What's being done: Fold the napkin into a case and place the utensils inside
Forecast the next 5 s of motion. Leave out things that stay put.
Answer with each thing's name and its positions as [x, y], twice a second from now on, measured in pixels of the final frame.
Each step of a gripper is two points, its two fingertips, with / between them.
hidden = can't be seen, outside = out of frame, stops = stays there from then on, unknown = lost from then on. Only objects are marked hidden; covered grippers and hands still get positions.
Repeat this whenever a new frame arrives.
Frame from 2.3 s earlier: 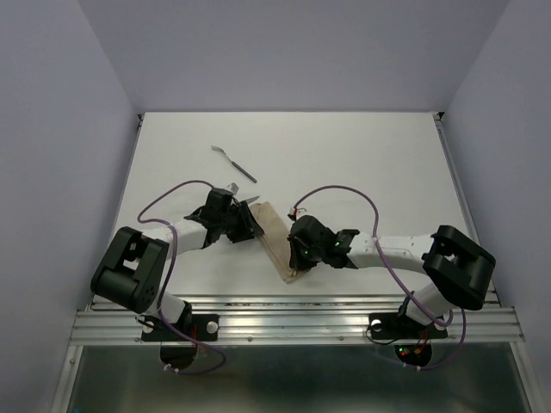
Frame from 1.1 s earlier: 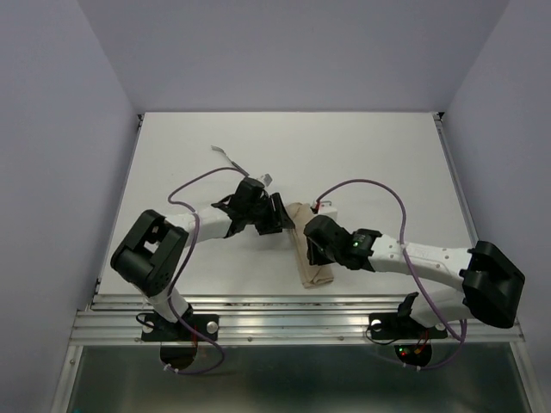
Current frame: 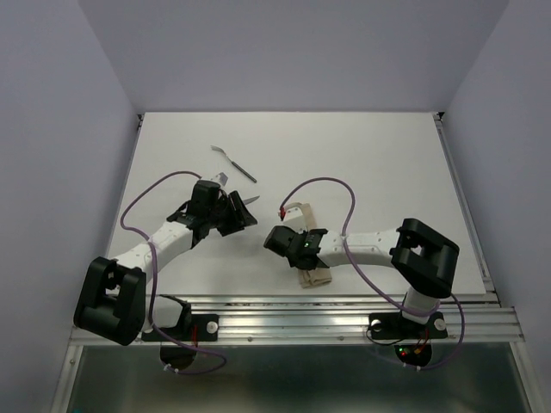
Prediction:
beige cloth napkin: [309, 245] [305, 237] [293, 226] [275, 218] [279, 214] [284, 216] [289, 218] [293, 218] stops
robot's left gripper: [244, 226]/[256, 221] [245, 226]/[256, 220] [241, 225]/[252, 219] [236, 226]/[247, 220] [233, 225]/[245, 220] [233, 225]/[245, 220] [248, 206]/[249, 206] [280, 191]/[280, 191] [292, 187]/[292, 187] [292, 178]/[292, 178] [251, 174]/[254, 173]
robot's right gripper: [296, 254]/[303, 252] [300, 252]/[300, 252] [289, 226]/[289, 226] [268, 219]/[268, 219] [283, 218]/[283, 218] [295, 223]/[297, 224] [311, 215]/[312, 216] [297, 241]/[297, 241] [308, 244]/[308, 244] [308, 233]/[308, 233] [307, 232]/[310, 232]

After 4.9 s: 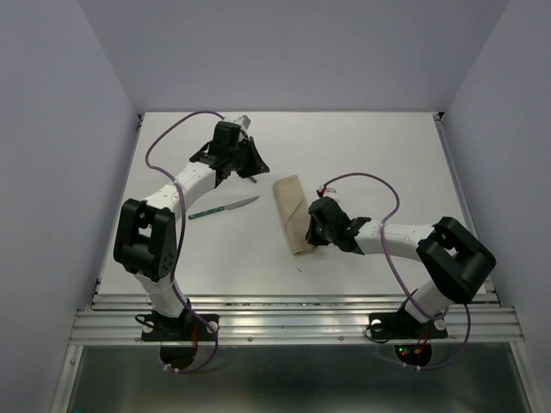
knife with green handle: [224, 207] [224, 207] [224, 207] [224, 207] [224, 210] [223, 229] [221, 229] [228, 229] [250, 232] [261, 232] [261, 232]
robot's left gripper: [267, 170]/[267, 170] [214, 188]/[234, 182] [204, 218]/[221, 205] [206, 204]/[220, 189] [228, 204]/[245, 195] [224, 222]/[243, 216] [203, 219]/[224, 210] [221, 219]/[223, 218] [251, 224]/[254, 223] [239, 211]/[261, 200] [200, 209]/[223, 194]
robot's right gripper: [307, 236]/[307, 236] [299, 211]/[313, 210] [285, 212]/[301, 208] [286, 217]/[303, 213] [287, 219]/[303, 215] [287, 221]/[304, 217] [288, 219]/[305, 215] [288, 219]/[305, 215] [289, 218]/[306, 214] [279, 224]/[296, 219] [251, 236]/[268, 228]

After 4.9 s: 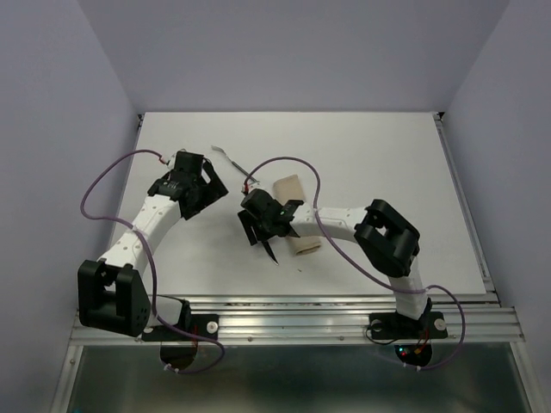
knife with green handle: [261, 232] [259, 233] [267, 227] [305, 218] [313, 237] [314, 240] [311, 233] [309, 227] [308, 223] stops
robot's left gripper: [200, 209]/[223, 194] [196, 212]/[220, 198] [211, 198]/[234, 186] [252, 164]/[272, 156] [275, 161]/[293, 156] [279, 169]/[296, 164] [284, 176]/[300, 171] [287, 176]/[302, 172] stops
robot's right gripper: [251, 236]/[268, 228] [253, 225]/[254, 225] [261, 214]/[262, 214] [300, 207]/[301, 207] [309, 228]/[310, 228] [311, 232]/[312, 231] [308, 225]/[309, 225] [306, 215]/[307, 215] [305, 209]/[306, 209] [302, 206]/[306, 205] [305, 212]/[308, 211]

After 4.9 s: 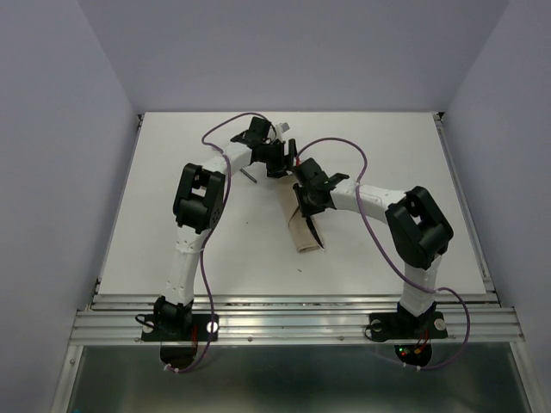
robot's left gripper: [290, 178]/[305, 174] [291, 179]/[305, 175] [291, 180]/[305, 176] [291, 180]/[306, 176] [291, 180]/[306, 177] [291, 181]/[305, 178] [291, 182]/[305, 179] [291, 182]/[305, 179] [285, 174]/[304, 171] [227, 165]/[250, 157] [228, 180]/[246, 171]
robot's right gripper: [304, 213]/[309, 211] [305, 211]/[307, 211] [303, 205]/[306, 204] [302, 206]/[307, 205] [304, 208]/[305, 207] [306, 206]/[307, 206] [304, 202]/[306, 202] [303, 201]/[309, 199] [313, 201]/[329, 199] [321, 211]/[346, 209] [320, 211]/[346, 209]

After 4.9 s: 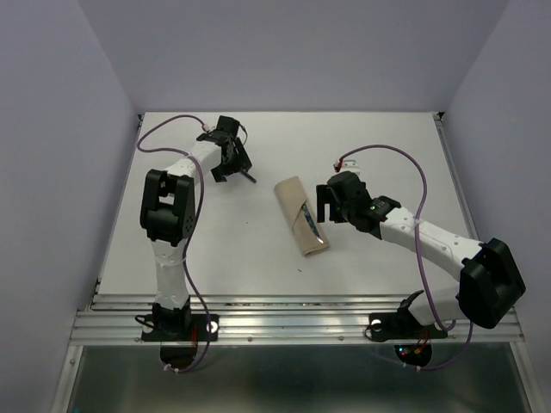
fork with green handle: [234, 163] [235, 163] [239, 200] [244, 237] [236, 238] [234, 235] [257, 220] [259, 218] [243, 225] [231, 232] [225, 231]
robot's left gripper: [227, 179]/[245, 171] [238, 168]/[238, 168] [238, 212]/[238, 212] [218, 209]/[242, 201] [187, 198]/[210, 187] [191, 204]/[213, 193] [192, 203]/[215, 193] [194, 202]/[217, 192] [191, 195]/[214, 184] [176, 169]/[200, 156] [174, 170]/[198, 157]
robot's right gripper: [320, 211]/[346, 209] [318, 212]/[343, 210] [315, 218]/[340, 216] [277, 231]/[299, 223] [246, 271]/[261, 259] [248, 258]/[248, 258] [264, 238]/[281, 229] [261, 236]/[278, 228] [223, 259]/[237, 248] [218, 245]/[231, 231] [229, 234]/[238, 215]

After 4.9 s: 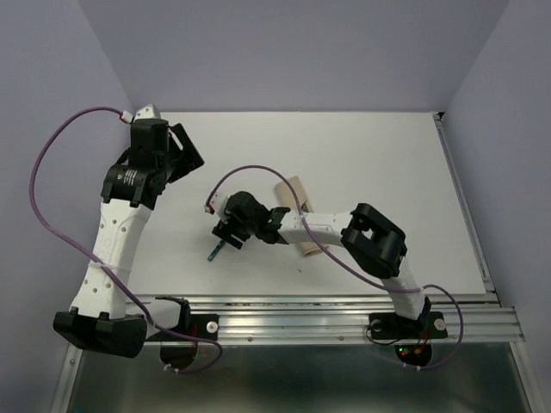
fork with green handle: [227, 233] [217, 225] [217, 225] [217, 225] [226, 234] [233, 246] [234, 251] [234, 251] [234, 251] [244, 250] [285, 240]
robot's left gripper: [174, 170]/[198, 157] [175, 171]/[200, 158] [176, 173]/[200, 161] [178, 174]/[202, 162] [180, 173]/[203, 161] [185, 178]/[208, 166] [186, 178]/[209, 166] [185, 177]/[208, 165] [186, 177]/[209, 165] [193, 177]/[215, 165] [220, 169]/[240, 159]
robot's right gripper: [228, 237]/[237, 217] [223, 219]/[235, 202] [225, 212]/[239, 197] [205, 190]/[222, 177] [229, 211]/[246, 199] [250, 243]/[265, 230] [235, 246]/[246, 227] [233, 262]/[239, 246] [228, 255]/[231, 248] [239, 246]/[239, 246] [277, 206]/[278, 206]

